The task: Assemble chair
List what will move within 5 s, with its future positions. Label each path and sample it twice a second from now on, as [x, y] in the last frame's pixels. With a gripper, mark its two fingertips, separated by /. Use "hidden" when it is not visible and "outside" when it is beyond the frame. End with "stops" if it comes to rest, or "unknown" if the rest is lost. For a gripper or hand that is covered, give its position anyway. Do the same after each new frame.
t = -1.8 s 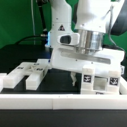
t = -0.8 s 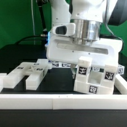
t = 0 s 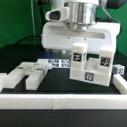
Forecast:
white chair seat with legs: [91, 64] [90, 59] [90, 60] [89, 61] [86, 65] [84, 68] [83, 70] stops
gripper: [75, 67]/[76, 67] [73, 62]/[74, 62] [73, 62]/[74, 62] [73, 58]/[74, 58] [71, 58]/[72, 58] [66, 60]/[70, 60] [57, 58]/[76, 62] [47, 57]/[68, 61] [42, 56]/[62, 60] [39, 61]/[62, 63] [36, 63]/[58, 65]

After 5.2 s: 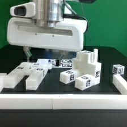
gripper: [33, 62]/[55, 65] [24, 64]/[47, 67] [23, 65]/[44, 67] [23, 66]/[43, 67] [22, 66]/[43, 67] [22, 67]/[43, 67] [26, 71]/[46, 72] [25, 77]/[45, 78] [24, 81]/[44, 82] [24, 81]/[44, 82] [27, 81]/[42, 82]

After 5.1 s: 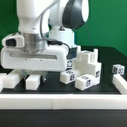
white chair backrest: [27, 74] [26, 74] [26, 67] [26, 58] [27, 51] [34, 48] [51, 39] [63, 35] [72, 35] [82, 36] [84, 39]
gripper: [28, 81]/[40, 81] [30, 81]/[39, 81] [30, 72]/[39, 73] [31, 56]/[40, 56] [32, 56]/[41, 56] [36, 50]/[45, 50] [44, 44]/[50, 45] [66, 37]/[72, 38] [71, 39]/[77, 40] [79, 41]/[87, 42] [79, 42]/[87, 43]

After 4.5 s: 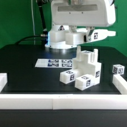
white chair backrest: [82, 36] [84, 39] [86, 42] [88, 44] [90, 44] [91, 44] stops
gripper: [79, 41]/[87, 42] [79, 42]/[87, 43] [85, 48]/[93, 49] [86, 48]/[93, 50] [89, 48]/[97, 50] [89, 49]/[97, 50] [89, 49]/[97, 50] [89, 48]/[97, 49] stops

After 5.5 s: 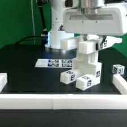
white chair seat with legs: [83, 70] [83, 70] [83, 70] [83, 70] [83, 70] [81, 71] [80, 72] stops
white chair backrest: [91, 43] [91, 43] [92, 43] [90, 45] [90, 47] [88, 49] [87, 52] [86, 55] [86, 57] stops
gripper: [89, 48]/[97, 49] [90, 48]/[98, 49] [90, 48]/[98, 49] [89, 50]/[97, 51] [89, 52]/[97, 53] [87, 54]/[96, 55] [87, 55]/[96, 56] [82, 54]/[102, 56] [80, 53]/[101, 55] [87, 41]/[107, 41] [94, 37]/[113, 37]

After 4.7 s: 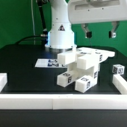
white chair seat with legs: [80, 72] [80, 72] [80, 72] [80, 72] [80, 72] [80, 72] [79, 73] [77, 74] [73, 76] [69, 78] [68, 78]
white chair backrest: [86, 57] [86, 57] [86, 57] [86, 57] [86, 57] [86, 57] [85, 57] [83, 58] [79, 59] [75, 61] [74, 61]
gripper: [91, 38]/[110, 37] [94, 37]/[113, 37] [101, 40]/[118, 41] [105, 42]/[121, 44] [111, 45]/outside [110, 52]/[125, 54] [104, 54]/[120, 57] [101, 54]/[117, 57] [97, 54]/[114, 57] [94, 54]/[111, 57] [93, 55]/[110, 58]

